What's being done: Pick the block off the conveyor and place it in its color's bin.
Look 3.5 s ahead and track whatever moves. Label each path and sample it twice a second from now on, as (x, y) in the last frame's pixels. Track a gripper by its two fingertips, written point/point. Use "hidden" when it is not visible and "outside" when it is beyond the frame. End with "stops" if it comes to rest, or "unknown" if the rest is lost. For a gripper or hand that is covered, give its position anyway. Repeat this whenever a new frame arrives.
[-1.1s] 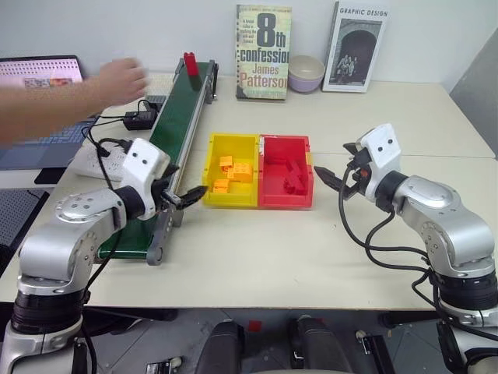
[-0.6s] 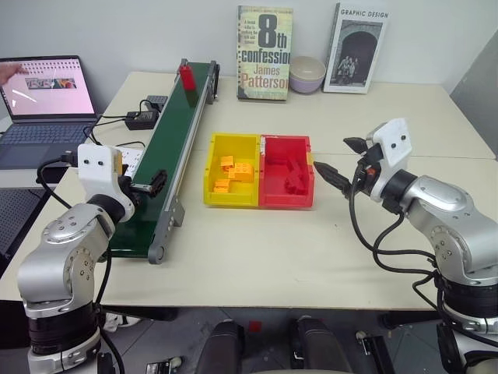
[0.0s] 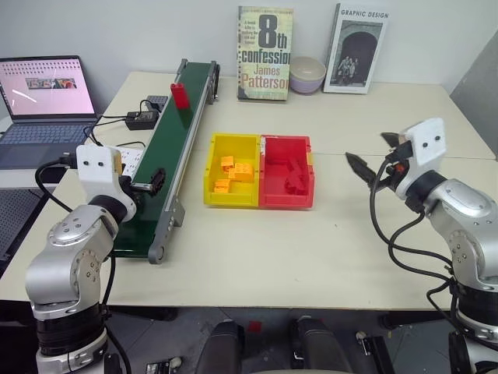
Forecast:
red block: (180, 96) (171, 113) (163, 137) (155, 159) (144, 180) (158, 155) (279, 147) (277, 163)
left gripper: (163, 169)/(124, 164) (166, 167)/(127, 162) (176, 157)/(137, 154) (173, 161)/(141, 159) (156, 169)/(135, 168) (174, 150)/(155, 146) (300, 153)/(293, 139) (299, 168)/(289, 143)
right gripper: (345, 153)/(381, 134) (342, 165)/(380, 152) (292, 166)/(315, 135) (277, 170)/(293, 132) (277, 171)/(293, 132) (282, 185)/(295, 145) (310, 180)/(342, 152) (310, 177)/(344, 150)

